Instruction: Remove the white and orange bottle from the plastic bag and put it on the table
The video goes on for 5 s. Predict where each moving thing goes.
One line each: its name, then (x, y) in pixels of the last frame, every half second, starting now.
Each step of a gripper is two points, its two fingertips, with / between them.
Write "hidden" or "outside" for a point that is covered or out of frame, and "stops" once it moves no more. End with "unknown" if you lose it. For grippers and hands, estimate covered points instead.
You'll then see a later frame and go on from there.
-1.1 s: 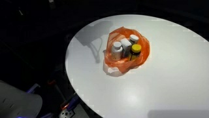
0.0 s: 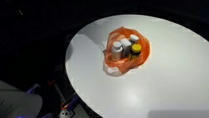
white and orange bottle: (117, 51) (117, 51) (117, 51) (117, 51) (117, 51) (117, 51) (117, 51) (116, 49) (112, 44) (109, 38) (102, 34)
robot gripper: outside outside outside (96, 1)/(111, 11) (103, 13)/(116, 23) (110, 28)/(122, 39) (111, 36)/(123, 46) (111, 39)/(123, 49) (109, 33)/(118, 41) (106, 28)/(113, 34) (99, 25)/(105, 29)

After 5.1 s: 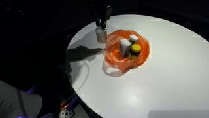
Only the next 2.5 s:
white and orange bottle: (101, 33) (98, 40) (98, 47) stops
robot gripper: (98, 25)/(104, 29) (96, 32)/(101, 36) (95, 39)/(100, 43) (89, 29)/(97, 35) (83, 18)/(94, 26) (79, 11)/(91, 21)

